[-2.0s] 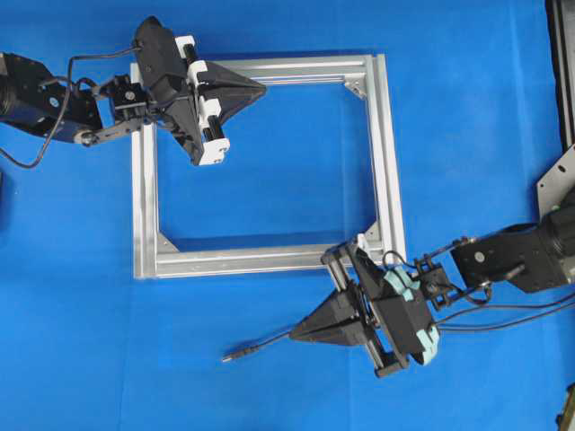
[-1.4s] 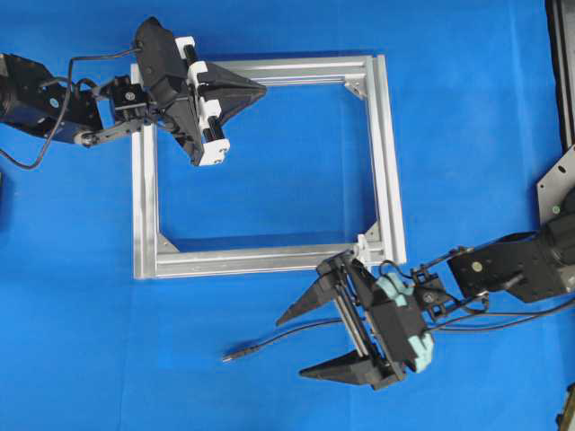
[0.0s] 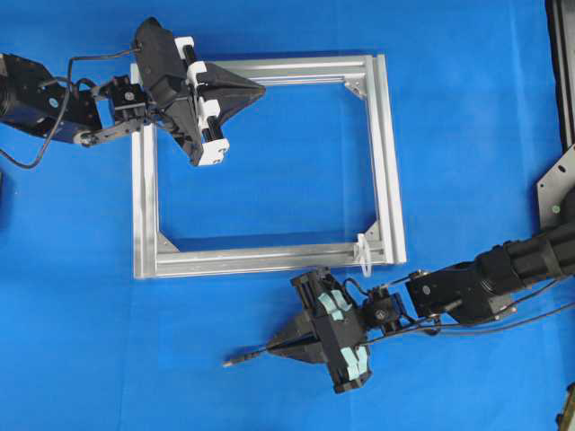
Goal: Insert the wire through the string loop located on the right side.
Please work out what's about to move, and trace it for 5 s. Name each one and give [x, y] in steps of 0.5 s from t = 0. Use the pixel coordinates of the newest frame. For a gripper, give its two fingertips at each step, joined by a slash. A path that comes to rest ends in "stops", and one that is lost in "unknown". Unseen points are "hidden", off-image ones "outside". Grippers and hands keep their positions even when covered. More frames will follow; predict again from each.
black wire with plug: [399, 332] [399, 333] [399, 334] [400, 337] [400, 337] [401, 337] [406, 337] [438, 326] [467, 300] [484, 284] [481, 271]
robot's right gripper: [270, 354]/[268, 349] [270, 353]/[270, 351] [272, 354]/[272, 352] [275, 354]/[275, 353] [276, 353]/[275, 352] [276, 354]/[275, 352] [280, 352]/[279, 350] [353, 338]/[353, 337] [430, 303]/[430, 301] [446, 296]/[445, 294] [438, 278]/[437, 276]

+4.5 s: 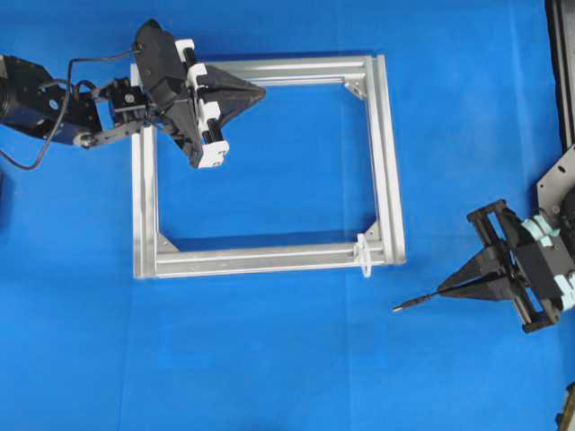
black wire with plug: [484, 284] [481, 271] [476, 241] [474, 235] [474, 235] [474, 235] [466, 237] [451, 248] stops
robot's left gripper: [263, 96]/[264, 99] [264, 98]/[265, 101] [264, 101]/[266, 105] [264, 101]/[265, 105] [264, 101]/[265, 105] [264, 101]/[266, 105] [264, 101]/[265, 105] [264, 101]/[265, 105] [265, 101]/[266, 105] [266, 146]/[266, 150] [259, 243]/[259, 247]
robot's right gripper: [446, 296]/[445, 295] [438, 277]/[437, 275] [428, 243]/[428, 242] [428, 243]/[428, 242] [428, 243]/[428, 242] [428, 243]/[428, 241] [410, 246]/[410, 244] [374, 252]/[374, 251] stops

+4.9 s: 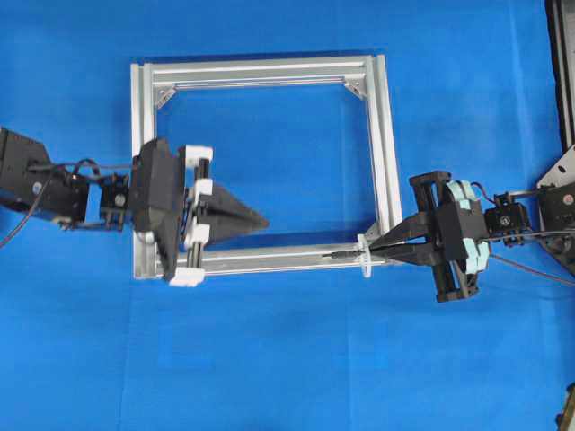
robot's left gripper: [262, 225]/[262, 229] [254, 263]/[254, 268] [272, 266]/[271, 270] [343, 248]/[343, 252] [346, 250]/[346, 254] [346, 232]/[343, 294] [345, 239]/[342, 297] [345, 239]/[342, 297] [345, 239]/[342, 297] [345, 254]/[344, 263] [345, 254]/[344, 263]

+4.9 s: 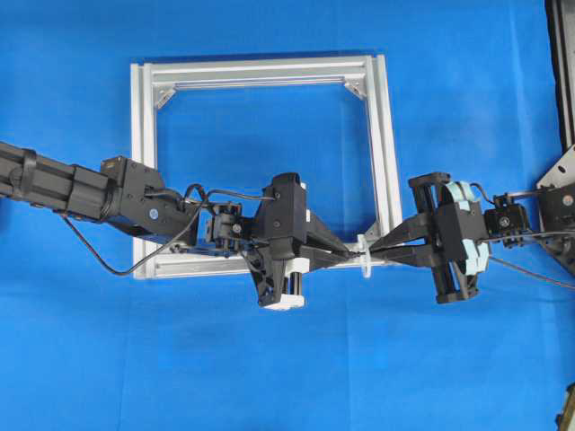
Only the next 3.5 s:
black wire with plug: [451, 249] [440, 254] [428, 259] [381, 269] [356, 269] [360, 264] stops
robot's left gripper: [345, 254]/[345, 263] [344, 254]/[344, 263] [305, 248]/[305, 257] [200, 242]/[198, 251] [141, 252]/[139, 261] [145, 237]/[135, 280] [147, 226]/[135, 284] [152, 213]/[139, 273]
robot's right gripper: [373, 254]/[373, 251] [378, 282]/[368, 224] [378, 282]/[369, 224] [378, 282]/[369, 224] [378, 283]/[368, 225] [378, 283]/[367, 225] [379, 283]/[368, 224] [391, 275]/[379, 211]

